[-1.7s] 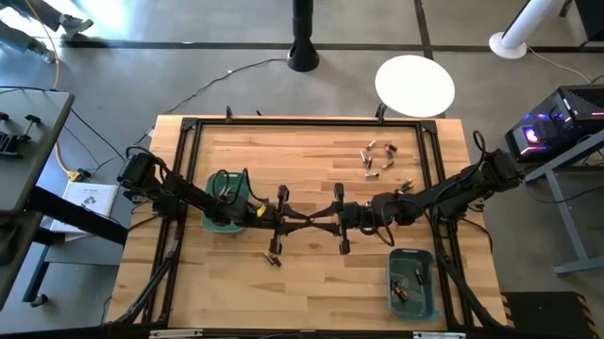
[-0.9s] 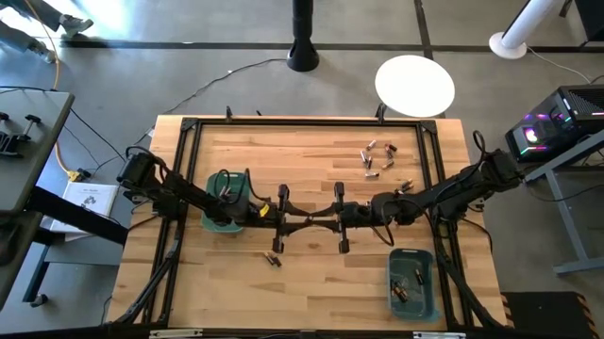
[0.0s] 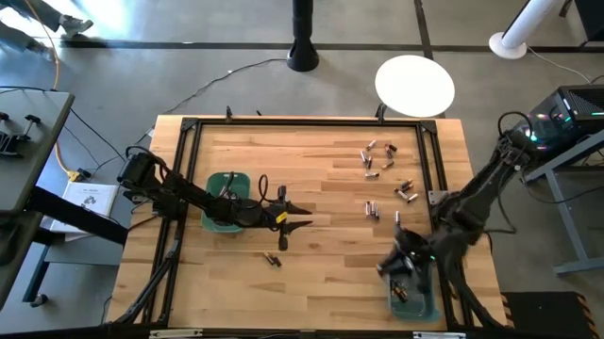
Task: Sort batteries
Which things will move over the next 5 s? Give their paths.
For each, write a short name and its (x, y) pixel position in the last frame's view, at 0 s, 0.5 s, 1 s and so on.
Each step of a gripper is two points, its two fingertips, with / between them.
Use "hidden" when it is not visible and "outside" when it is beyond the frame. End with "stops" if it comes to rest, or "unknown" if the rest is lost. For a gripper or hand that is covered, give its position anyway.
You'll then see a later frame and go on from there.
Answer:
black and copper battery: (380, 271) hidden hidden hidden hidden (412, 263) (412, 263) (412, 263) (412, 263) hidden hidden
silver battery: (363, 156) (363, 156) (363, 156) (363, 156) (363, 156) (363, 156) (363, 156) (363, 156) (356, 158) (343, 165) (327, 175)
robot's left gripper: (312, 214)/(312, 221) (313, 208)/(313, 215) (313, 203)/(314, 210) (295, 187)/(297, 195) (285, 198)/(285, 206) (278, 189)/(280, 197) (270, 198)/(272, 205) (275, 199)/(277, 207) (278, 198)/(280, 206) (279, 201)/(281, 208) (286, 197)/(288, 205)
robot's right gripper: (381, 273)/(380, 272) (403, 295)/(403, 294) (404, 287)/(405, 285) (401, 281)/(404, 275) (385, 253)/(387, 243) (358, 199)/(366, 188) (366, 173)/(375, 162) (363, 171)/(373, 165) (368, 164)/(370, 163) (380, 183)/(381, 182) (399, 265)/(400, 264)

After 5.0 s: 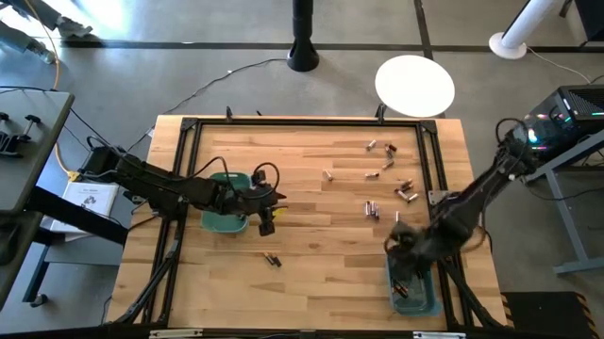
robot's left gripper: (286, 197)/(288, 205) (298, 192)/(298, 200) (302, 183)/(298, 195) (296, 189)/(294, 196) (295, 193)/(295, 195) (263, 209)/(263, 210) (221, 207)/(222, 208) (228, 205)/(229, 206) (227, 202)/(231, 208) (241, 192)/(245, 199) (279, 207)/(278, 215)
robot's right gripper: (399, 265)/(400, 264) (415, 283)/(417, 281) (410, 291)/(419, 282) (387, 280)/(390, 268) (362, 250)/(366, 235) (336, 202)/(343, 189) (331, 206)/(336, 193) (332, 206)/(337, 193) (332, 206)/(337, 193) (335, 203)/(340, 190) (335, 202)/(340, 189)

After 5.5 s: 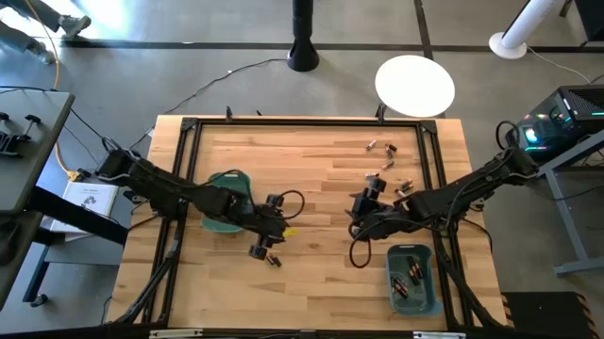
silver battery: hidden hidden (397, 218) (397, 218) (397, 218) hidden hidden hidden hidden (338, 205) (338, 205)
robot's left gripper: (289, 226)/(285, 239) (302, 206)/(301, 218) (326, 198)/(325, 210) (318, 203)/(319, 214) (319, 205)/(319, 217) (320, 205)/(321, 216) (320, 205)/(321, 216) (320, 205)/(321, 216) (328, 199)/(330, 211) (333, 227)/(328, 241) (333, 196)/(334, 214)
robot's right gripper: (346, 209)/(350, 196) (353, 227)/(355, 215) (365, 210)/(374, 203) (379, 214)/(390, 209) (393, 223)/(403, 218) (394, 222)/(401, 219) (396, 218)/(398, 218) (393, 210)/(395, 209) (350, 200)/(351, 199) (336, 210)/(336, 209) (336, 211)/(336, 209)

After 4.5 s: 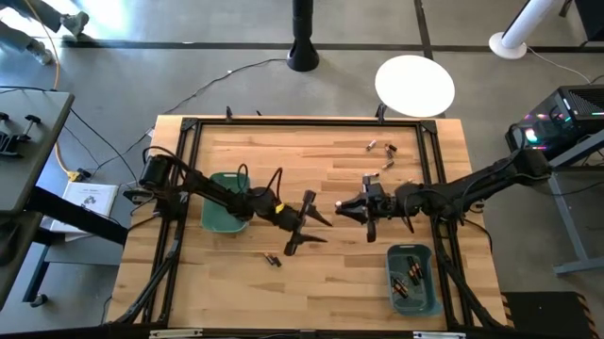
silver battery: (338, 205) (338, 205) (337, 205) (336, 205) (335, 204) (335, 206) (332, 207) hidden hidden hidden (229, 213)
robot's left gripper: (333, 227)/(328, 241) (333, 196)/(334, 214) (335, 195)/(334, 209) (336, 197)/(336, 208) (338, 199)/(338, 206) (337, 207)/(337, 210) (333, 208)/(333, 210) (265, 185)/(266, 187) (231, 201)/(233, 203) (231, 207)/(234, 210) (235, 197)/(241, 203)
robot's right gripper: (336, 210)/(336, 209) (336, 211)/(336, 209) (333, 211)/(333, 209) (333, 209)/(333, 208) (333, 209)/(333, 207) (332, 209)/(332, 208) (333, 210)/(335, 200) (336, 207)/(338, 197) (336, 207)/(338, 197) (337, 209)/(339, 198) (357, 210)/(361, 201)

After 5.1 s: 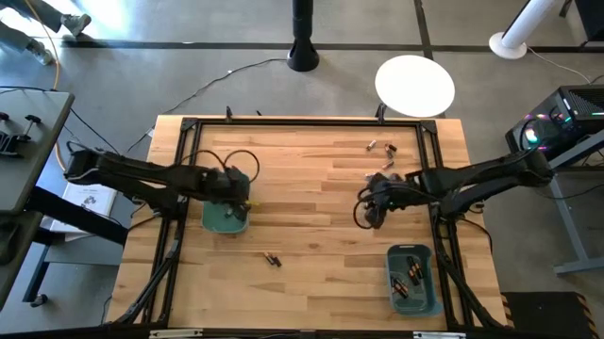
silver battery: hidden hidden hidden (400, 195) hidden (329, 179) (323, 184) (313, 190) (307, 191) hidden hidden
robot's left gripper: (239, 191)/(245, 197) (267, 177)/(271, 185) (284, 189)/(287, 198) (303, 200)/(306, 208) (301, 192)/(304, 201) (305, 188)/(308, 197) (315, 181)/(318, 196) (317, 185)/(318, 200) (317, 193)/(317, 196) (263, 184)/(264, 185) (230, 199)/(232, 201)
robot's right gripper: (365, 207)/(371, 199) (394, 206)/(403, 202) (396, 196)/(405, 192) (390, 196)/(397, 193) (389, 195)/(389, 195) (353, 181)/(354, 180) (324, 189)/(324, 188) (312, 191)/(312, 190) (309, 193)/(309, 191) (307, 190)/(308, 176) (307, 188)/(309, 174)

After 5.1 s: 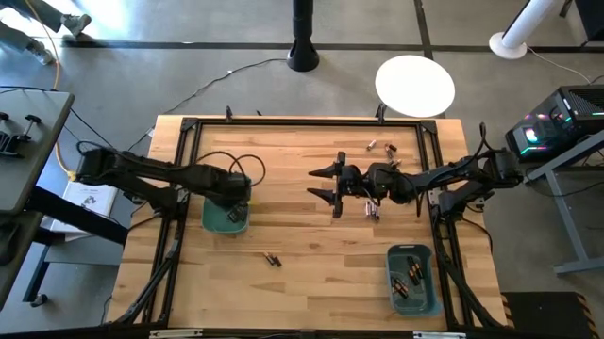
robot's left gripper: (231, 201)/(232, 203) (229, 206)/(230, 208) (230, 205)/(232, 209) (229, 200)/(235, 208) (257, 178)/(262, 186) (281, 179)/(284, 188) (285, 188)/(287, 197) stops
robot's right gripper: (307, 188)/(309, 174) (307, 190)/(309, 176) (308, 193)/(309, 180) (320, 186)/(325, 174) (381, 208)/(387, 197) (408, 210)/(411, 200) (414, 209)/(416, 199) (412, 209)/(414, 199) (401, 205)/(403, 196) (400, 203)/(402, 195) (395, 202)/(395, 201)

